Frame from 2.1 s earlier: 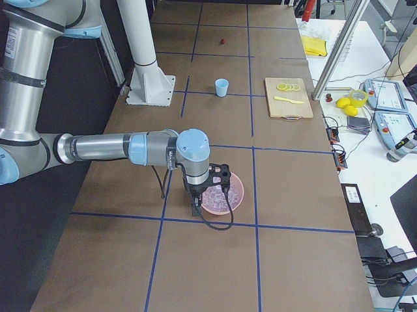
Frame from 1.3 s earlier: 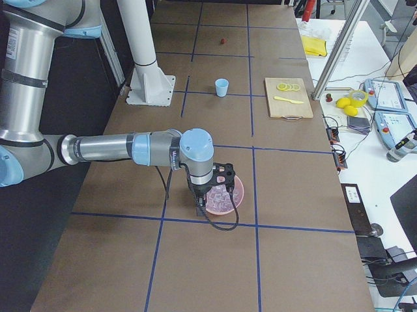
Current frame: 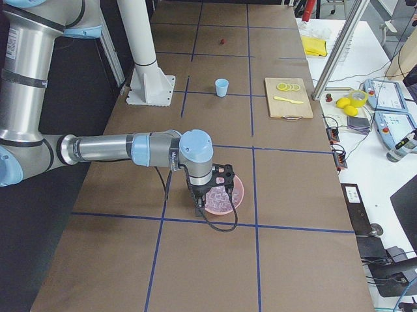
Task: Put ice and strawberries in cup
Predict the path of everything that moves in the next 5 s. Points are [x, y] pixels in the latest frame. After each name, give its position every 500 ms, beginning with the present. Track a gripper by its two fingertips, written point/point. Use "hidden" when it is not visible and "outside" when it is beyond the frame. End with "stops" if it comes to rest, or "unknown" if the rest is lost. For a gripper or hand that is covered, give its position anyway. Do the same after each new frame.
robot gripper: [197, 216]/[201, 216] [197, 216]/[201, 216] [202, 213]/[206, 213] [211, 207]/[216, 207] [220, 202]/[225, 201] [223, 202]/[228, 200] [224, 203]/[230, 201] [223, 206]/[229, 204] [221, 205]/[228, 203] [220, 203]/[226, 202] [219, 196]/[225, 196]

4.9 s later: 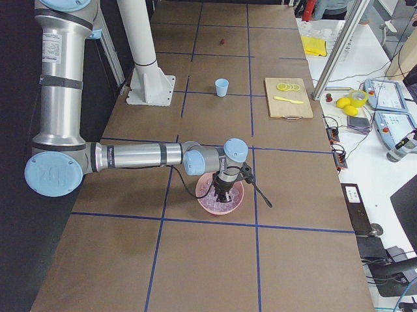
clear ice cube: [222, 201] [222, 182] [221, 163] [221, 139] [220, 100] [221, 92] [222, 84] hidden hidden hidden hidden
robot gripper: [220, 201]/[225, 200] [219, 182]/[225, 181] [219, 163]/[225, 162] [218, 139]/[224, 139] [218, 100]/[222, 100] [219, 92]/[223, 92] [220, 84]/[224, 84] [219, 81]/[223, 82] [219, 84]/[223, 85] [220, 96]/[224, 96] [223, 121]/[227, 122]

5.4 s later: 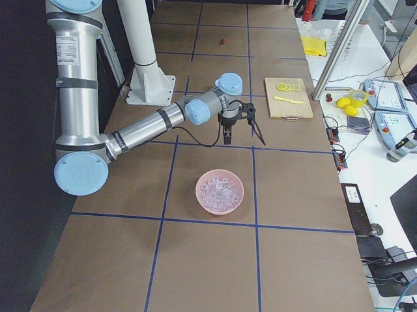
robot gripper: [225, 144]/[230, 144] [225, 174]/[231, 174] [225, 205]/[231, 204] [225, 221]/[231, 220] [223, 223]/[229, 221] [224, 211]/[230, 210] [225, 196]/[231, 196] [219, 190]/[224, 191] stops

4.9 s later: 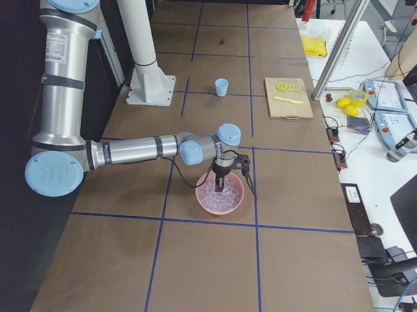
clear ice cube: [220, 190] [220, 190] [220, 190] [219, 184] [217, 166] [215, 128] [213, 91] [216, 80] [219, 75] [219, 78] hidden
robot gripper: [216, 190]/[222, 191] [217, 190]/[222, 190] [217, 190]/[222, 190] [216, 183]/[221, 183] [215, 165]/[220, 166] [213, 128]/[217, 128] [211, 90]/[215, 91] [214, 79]/[218, 80] [217, 74]/[221, 75] [216, 77]/[221, 78] [217, 88]/[222, 89]

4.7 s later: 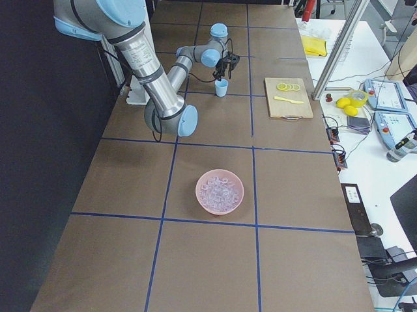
robot gripper: [216, 79]/[220, 80] [218, 98]/[223, 99] [221, 116]/[226, 117] [224, 139]/[228, 140] [225, 175]/[229, 175] [225, 185]/[230, 185] [224, 195]/[230, 195] [224, 201]/[230, 201] [224, 200]/[229, 200] [224, 197]/[229, 197] [225, 194]/[230, 194]

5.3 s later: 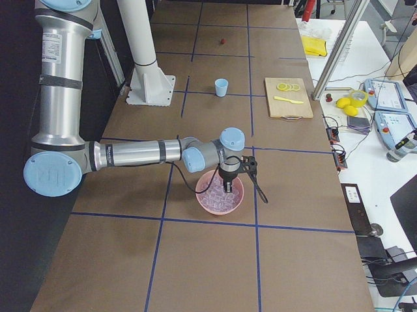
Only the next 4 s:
clear ice cube: [228, 192] [226, 165] [224, 122] [220, 92] [218, 76] [219, 78] [221, 79] hidden hidden
robot gripper: [225, 192]/[231, 192] [223, 165]/[228, 165] [222, 122]/[227, 122] [218, 91]/[222, 92] [216, 75]/[220, 76] [217, 76]/[221, 78] [218, 78]/[223, 79] [217, 80]/[222, 82] [216, 83]/[220, 85]

